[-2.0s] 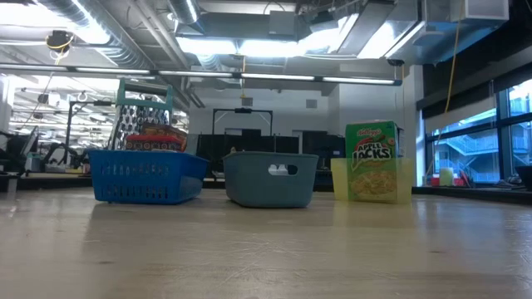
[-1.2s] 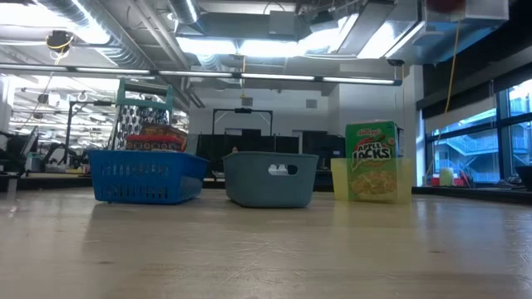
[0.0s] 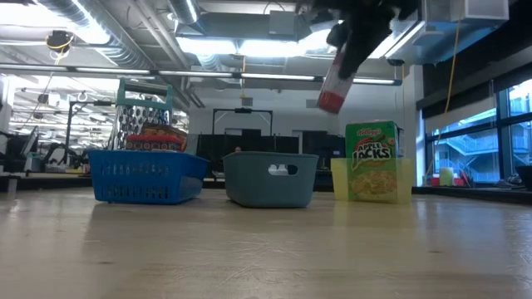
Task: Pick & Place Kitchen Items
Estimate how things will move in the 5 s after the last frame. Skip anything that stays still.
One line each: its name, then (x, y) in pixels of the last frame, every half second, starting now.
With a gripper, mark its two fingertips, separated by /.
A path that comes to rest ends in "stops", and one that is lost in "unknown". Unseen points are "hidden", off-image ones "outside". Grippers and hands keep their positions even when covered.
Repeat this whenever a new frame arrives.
red sauce squeeze bottle: (338, 80) (302, 94) (283, 97) (272, 101) (259, 119) (258, 140) (263, 145) (261, 153) (260, 161) stops
robot's right gripper: (343, 77)/(337, 80) (305, 97)/(302, 98) (284, 101)/(279, 102) (282, 92)/(276, 95) (264, 114)/(260, 115) (264, 134)/(260, 133) (268, 138)/(264, 137) (265, 147)/(261, 145) (267, 156)/(262, 154) (268, 161)/(264, 159) (270, 168)/(265, 165)

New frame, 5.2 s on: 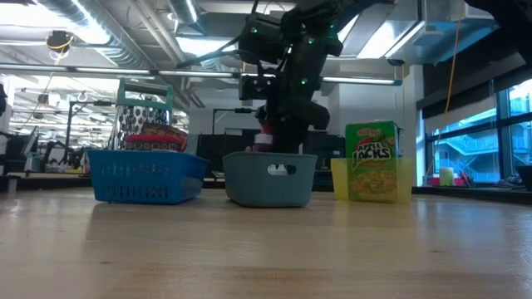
robot's right gripper: (271, 168)/(265, 164) (269, 153)/(264, 147) (298, 128)/(290, 124) (340, 106)/(329, 104) (406, 75)/(389, 79) outside outside outside stops

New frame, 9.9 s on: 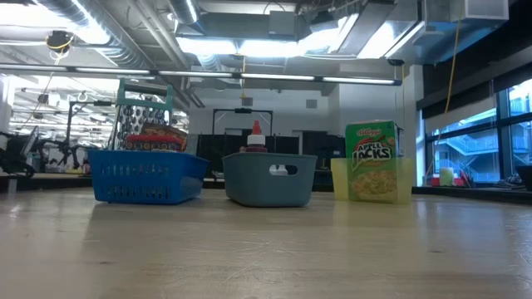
yellow sauce squeeze bottle: hidden hidden (239, 44) (261, 77) (267, 104) (269, 110) (266, 124) (266, 123) (264, 136) (258, 148) (257, 163)
robot's left gripper: outside outside (250, 19)/(249, 14) (275, 46)/(276, 42) (282, 81)/(284, 77) (276, 87)/(277, 84) (276, 96)/(278, 94) (276, 96)/(278, 94) (272, 110)/(273, 109) (273, 114)/(275, 113) (266, 139)/(268, 139)

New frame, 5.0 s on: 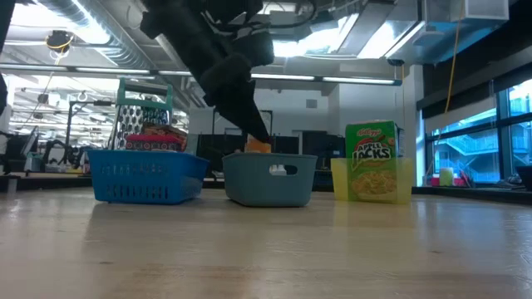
robot's left gripper: (266, 139)/(268, 139) (264, 140)/(266, 141) (264, 140)/(267, 141) (264, 134)/(270, 136) (262, 70)/(269, 67) (223, 17)/(226, 13) (170, 39)/(170, 38) (140, 29)/(140, 29) (135, 71)/(135, 71) (131, 79)/(131, 79) (132, 77)/(132, 76)
robot's right gripper: outside outside outside outside outside outside outside outside (444, 13)/(444, 13) (451, 14)/(451, 14) (450, 45)/(450, 45)

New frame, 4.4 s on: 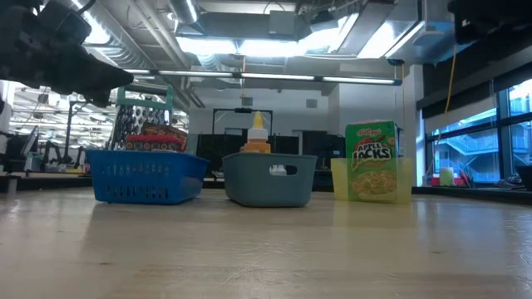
robot's right gripper: (453, 2)/(453, 2) (455, 37)/(455, 37) (453, 66)/(453, 66) (454, 101)/(454, 101) (452, 108)/(452, 108) (452, 107)/(452, 107) (452, 96)/(452, 96) (453, 63)/(453, 63) (456, 45)/(456, 45) stops

